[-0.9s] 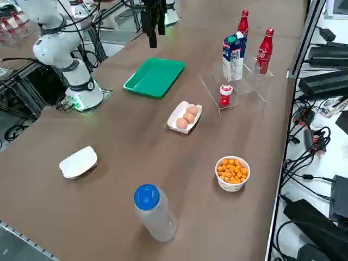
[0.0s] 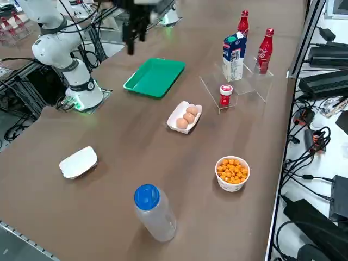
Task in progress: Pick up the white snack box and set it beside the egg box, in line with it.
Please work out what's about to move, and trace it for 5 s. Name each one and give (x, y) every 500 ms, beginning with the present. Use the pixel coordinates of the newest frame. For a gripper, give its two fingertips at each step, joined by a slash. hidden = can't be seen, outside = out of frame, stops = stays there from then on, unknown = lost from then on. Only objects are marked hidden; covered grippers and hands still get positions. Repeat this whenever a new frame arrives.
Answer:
white paper snack box: (79, 163) (79, 163) (79, 163) (79, 163) (78, 164) (78, 165) (93, 154) (124, 130) (139, 137) (154, 144) (162, 148)
gripper: (130, 55)/(142, 42) (93, 97)/(113, 84) (78, 142)/(98, 131) (84, 158)/(102, 148) (85, 162)/(98, 154) (92, 158)/(92, 158) (97, 153)/(98, 153) (136, 119)/(136, 118) (165, 125)/(166, 125) (170, 137)/(171, 137) (173, 137)/(173, 137)

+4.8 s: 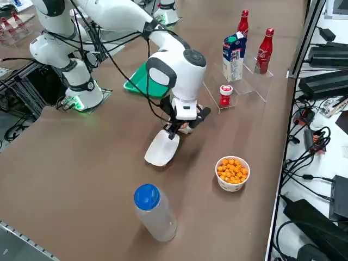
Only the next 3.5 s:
gripper: (172, 137)/(172, 137) (172, 138)/(172, 138) (170, 143)/(171, 142) (166, 145)/(175, 137) (168, 130)/(181, 118) (179, 70)/(190, 58) (166, 36)/(175, 23) (157, 48)/(166, 35)

